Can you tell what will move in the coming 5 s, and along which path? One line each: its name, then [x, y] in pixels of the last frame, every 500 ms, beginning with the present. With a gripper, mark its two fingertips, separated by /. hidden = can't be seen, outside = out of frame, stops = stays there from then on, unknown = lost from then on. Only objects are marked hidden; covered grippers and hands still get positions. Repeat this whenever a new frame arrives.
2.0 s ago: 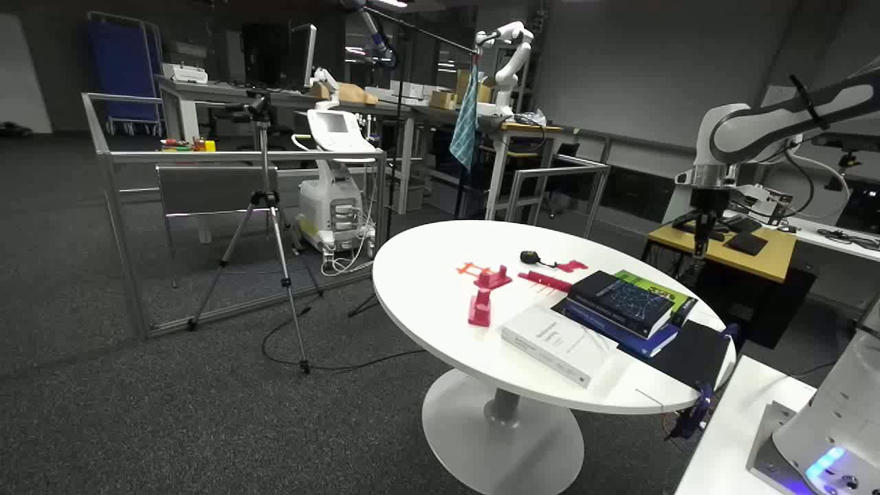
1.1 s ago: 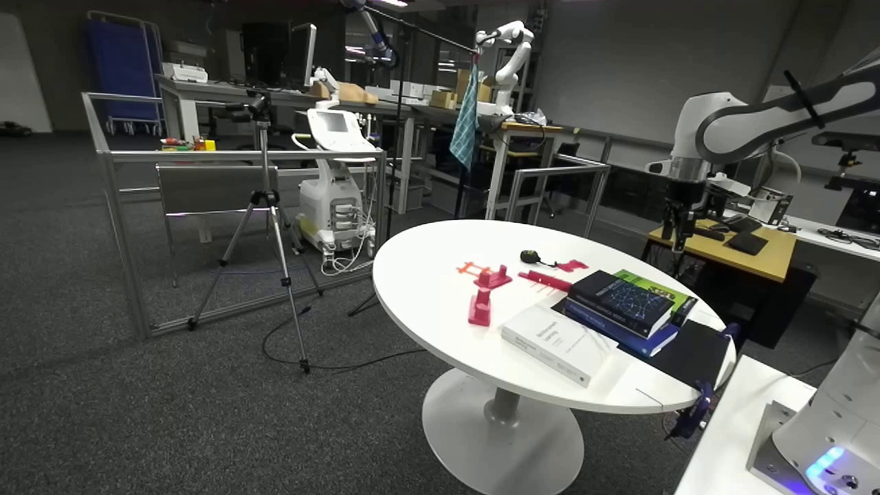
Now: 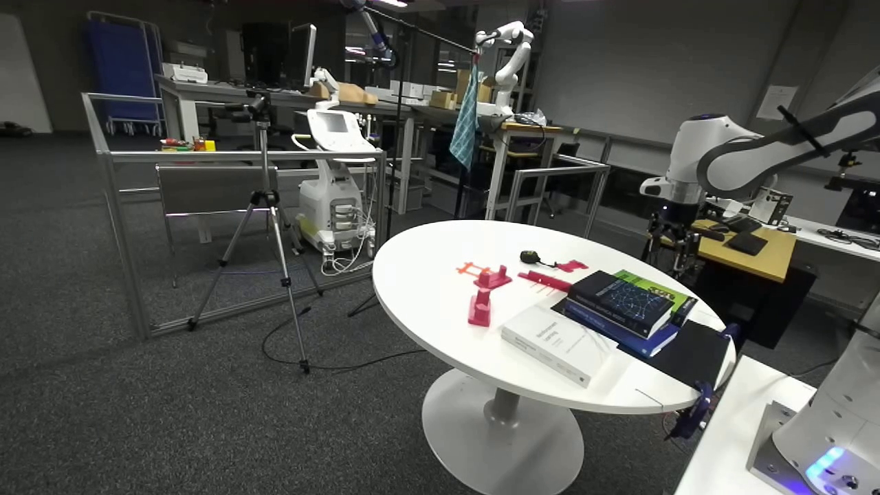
gripper: [654, 251]/[676, 268] [615, 259]/[643, 278] [597, 284]/[631, 299] [593, 288]/[626, 301] [589, 290]/[620, 307] [578, 314]/[608, 331] [567, 311]/[595, 328] [560, 321]/[588, 337] [558, 325]/[586, 341] [553, 328]/[582, 344] [551, 330]/[580, 346]

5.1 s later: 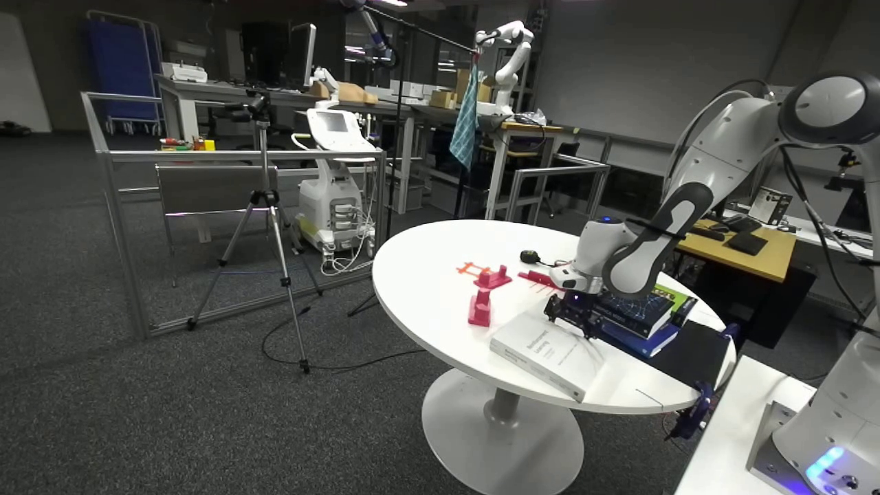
white book: [547, 355] [542, 362] [538, 366] [535, 370] stops
gripper: [550, 330]/[580, 346] [543, 336]/[574, 351] [540, 339]/[571, 354] [538, 342]/[570, 357] [537, 344]/[569, 359] [537, 344]/[569, 360] [536, 344]/[568, 360] [536, 328]/[567, 345] [544, 296]/[571, 314] [556, 265]/[578, 285] [577, 264]/[589, 290]

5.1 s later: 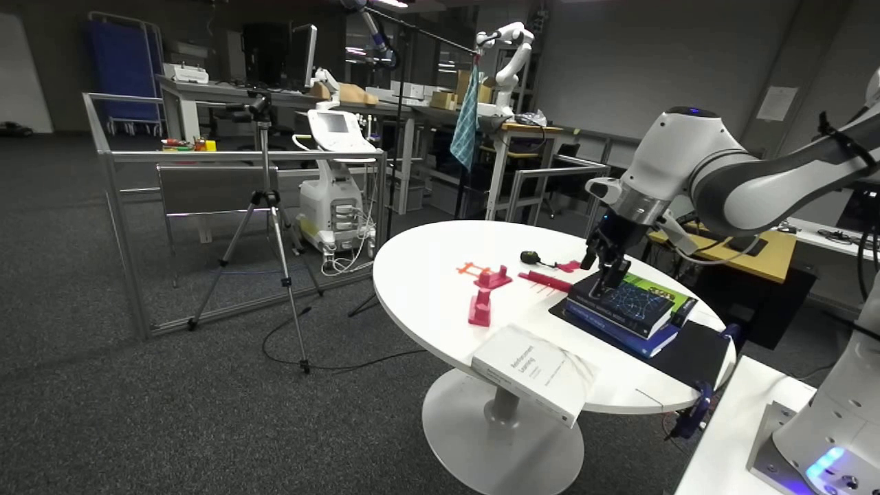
gripper: [582, 268]/[592, 295] [588, 279]/[596, 307] [588, 279]/[596, 307] [588, 279]/[596, 307] [587, 279]/[593, 307] [590, 288]/[589, 319] [587, 295]/[579, 333] [570, 313]/[556, 354] [545, 345]/[530, 386] [535, 360]/[519, 401] [538, 370]/[524, 412]

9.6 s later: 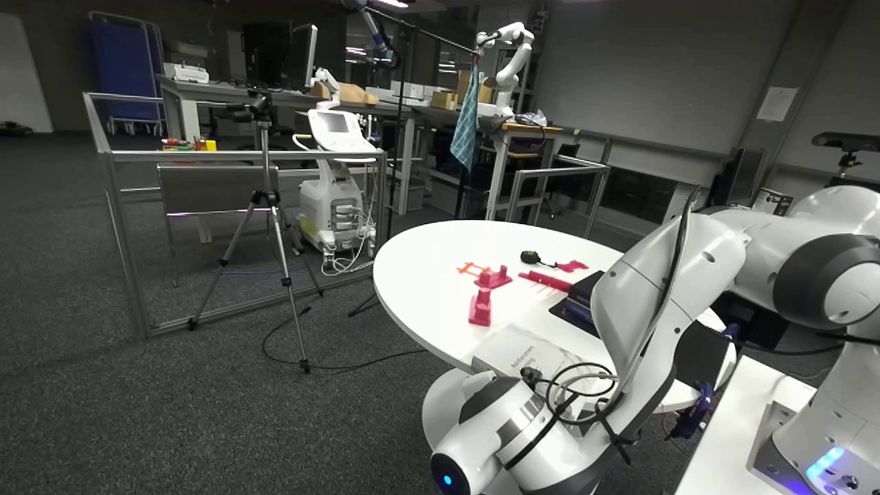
white book: [533, 373] [533, 373] [532, 370] [531, 367] [537, 358] [559, 342] [581, 325] [597, 313] [603, 310] stops
gripper: [537, 373]/[531, 393] [537, 374]/[532, 390] [538, 375]/[533, 391] [536, 363]/[530, 380] [541, 356]/[535, 373] [562, 335]/[557, 352] [587, 316]/[583, 332] [613, 307]/[607, 323] stops

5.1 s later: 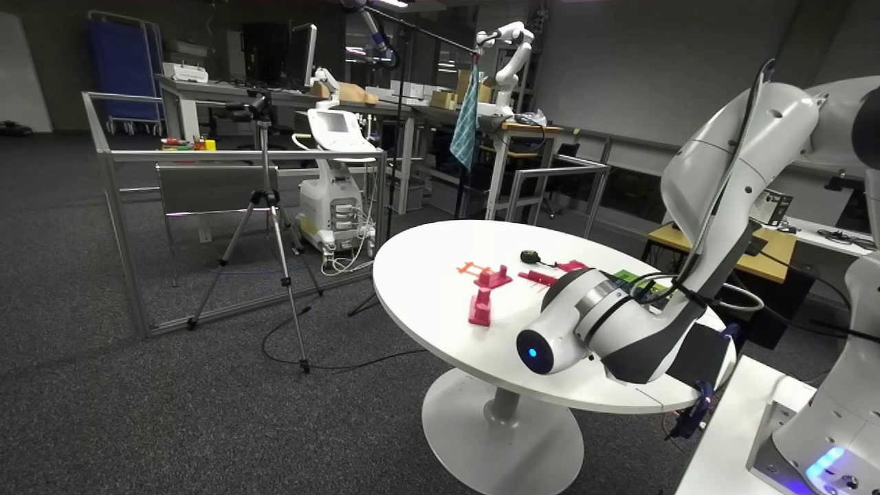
white book: [606, 308] [606, 313] [602, 305] hidden hidden hidden hidden hidden [635, 294] stops
gripper: [618, 305]/[612, 321] [609, 323]/[603, 339] [604, 320]/[597, 336] [607, 288]/[599, 303] [613, 264]/[606, 279] [619, 258]/[614, 273] [623, 273]/[618, 287] [626, 277]/[621, 291] [632, 276]/[628, 290] [637, 271]/[630, 292] [633, 262]/[624, 291]

